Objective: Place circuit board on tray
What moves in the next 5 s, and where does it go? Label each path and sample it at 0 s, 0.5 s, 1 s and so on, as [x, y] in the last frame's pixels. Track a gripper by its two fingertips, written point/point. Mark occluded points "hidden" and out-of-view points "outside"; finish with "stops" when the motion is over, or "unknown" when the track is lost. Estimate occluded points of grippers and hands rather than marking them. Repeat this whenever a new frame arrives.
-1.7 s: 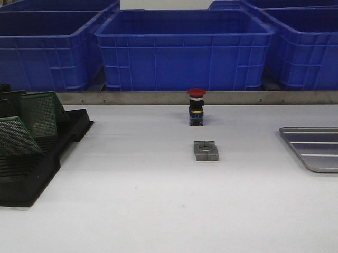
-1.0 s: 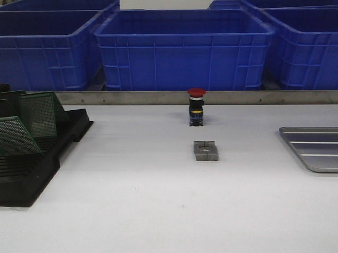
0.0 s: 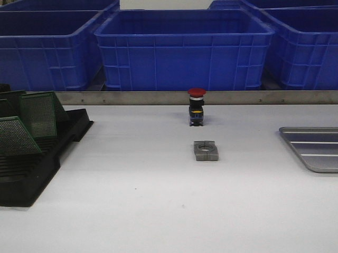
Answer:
green perforated circuit board: [14, 137] [14, 137] [14, 137] [14, 136] [15, 132] [25, 108] [73, 46] [157, 32] [182, 55] [187, 72] [187, 72]
robot's left gripper: outside outside outside [2, 129]/outside [1, 134]/outside outside [51, 53]/[51, 54] [129, 13]/[129, 13] [170, 80]/[170, 80] stops

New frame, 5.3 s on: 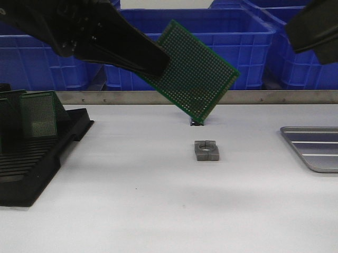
green perforated circuit board: [187, 72] [187, 72] [187, 72] [203, 75] [250, 84] [305, 114] [306, 130] [309, 141] [311, 147] stops
robot's left gripper: [170, 79]/[170, 79] [170, 79]/[170, 79] [170, 79]/[170, 78] [169, 79]/[171, 78] [134, 61]/[137, 54] [134, 62]/[136, 55] [133, 62]/[135, 56] [133, 63]/[135, 56] [133, 63]/[135, 56] [101, 45]/[101, 49] outside
robot's right gripper: [286, 42]/[310, 56] [237, 72]/[251, 71] [198, 91]/[215, 92] [202, 88]/[203, 89] [248, 98]/[249, 98] [318, 115]/[319, 115] [317, 138]/[318, 138] [303, 142]/[335, 149] [320, 105]/outside outside [337, 100]/outside

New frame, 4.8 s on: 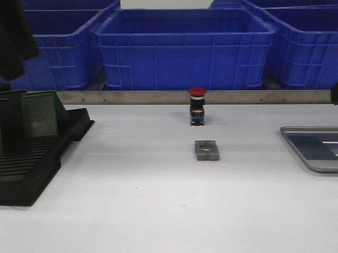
green perforated circuit board: hidden hidden hidden hidden hidden hidden hidden hidden [90, 82] [146, 84] [178, 96]
robot's left gripper: [31, 65]/[20, 81] outside outside outside outside outside outside outside [85, 69]/[86, 69] [153, 70]/[153, 71] [184, 80]/[184, 80]
robot's right gripper: outside [336, 99]/outside [333, 98]/outside [331, 98]/outside [330, 97]/outside [330, 97]/outside [329, 97]/outside [319, 90]/outside [266, 57]/[288, 51] [209, 73]/[226, 54] [196, 108]/[212, 90]

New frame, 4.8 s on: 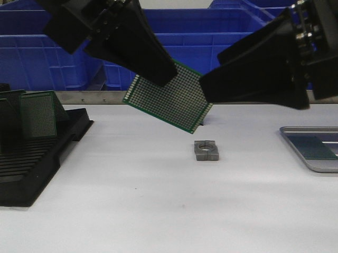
green perforated circuit board: [171, 93] [193, 103] [216, 113] [250, 116] [315, 101] [335, 109] [335, 126] [334, 144] [334, 150] stops
robot's left gripper: [175, 85]/[175, 86] [185, 79]/[185, 79] [182, 66]/[188, 80] [151, 39]/[161, 59] [152, 43]/[161, 63] [153, 43]/[161, 63] [153, 43]/[162, 62] [152, 38]/[159, 51] outside outside outside
robot's right gripper: [200, 89]/[216, 71] [198, 106]/[205, 99] [201, 101]/[202, 100] [277, 125]/[279, 124] outside outside [328, 114]/outside outside outside outside outside

